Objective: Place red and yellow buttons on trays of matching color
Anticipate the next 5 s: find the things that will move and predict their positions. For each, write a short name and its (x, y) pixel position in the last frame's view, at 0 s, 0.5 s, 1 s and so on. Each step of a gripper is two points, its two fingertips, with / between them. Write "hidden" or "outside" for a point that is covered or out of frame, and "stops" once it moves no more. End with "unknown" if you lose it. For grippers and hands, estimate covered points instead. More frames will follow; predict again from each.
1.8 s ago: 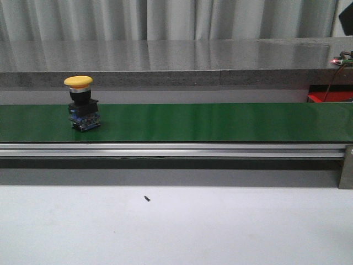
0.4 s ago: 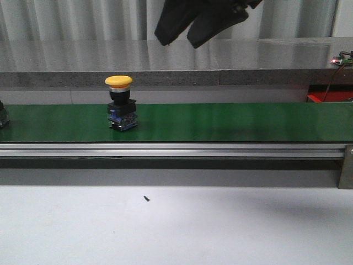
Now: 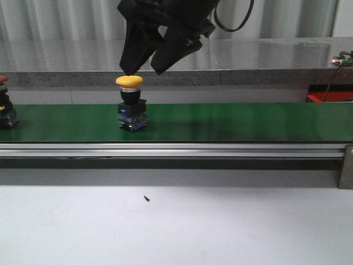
yellow push button: (132, 103) (147, 103) (151, 99) (244, 65) hidden hidden hidden hidden hidden hidden hidden
red push button: (4, 103) (14, 102) (27, 102) (40, 102) (55, 102) (69, 102) (83, 102) (97, 102) (113, 102) (127, 102) (144, 102)
robot's right gripper: (132, 70)/(158, 72) (134, 95)/(157, 95) (138, 90)/(156, 90) (223, 53)/(241, 54) outside outside stops

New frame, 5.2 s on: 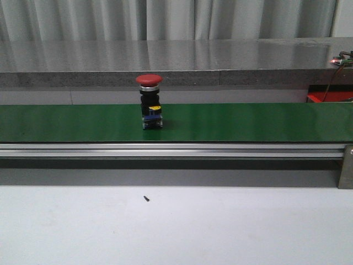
red push button: (151, 102) (165, 102) (178, 102) (191, 101) (205, 101) (220, 95) hidden hidden hidden hidden hidden
robot's right gripper: outside outside (279, 26)/(317, 30) (221, 53)/(258, 57) (200, 87)/(235, 90) (207, 98)/(227, 99) (293, 45)/(314, 47) outside outside outside outside

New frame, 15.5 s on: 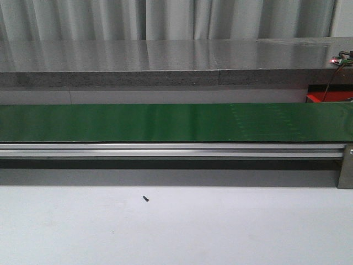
red push button: hidden hidden (1, 117) (5, 106) (15, 104) (26, 103) (39, 103) (53, 103) (66, 103) (80, 103) (94, 103)

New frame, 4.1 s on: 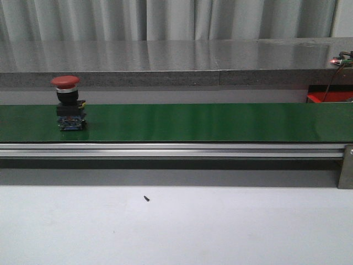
red push button: (69, 103) (83, 103) (96, 103) (110, 103) (125, 103) (141, 103) (157, 103) (170, 103) (185, 102) (198, 102) (236, 86)
red push button: hidden hidden (1, 110) (3, 101) (11, 99) (24, 99) (39, 99) (52, 99) (66, 99) (79, 99) (91, 99)
robot's right gripper: outside outside outside (344, 2)/(344, 2) (279, 11)/(279, 11) (207, 26)/(217, 19) (191, 71)/(196, 64) (194, 97)/(199, 89) (194, 97)/(199, 89) (195, 96)/(199, 90) (223, 82)/(234, 78)

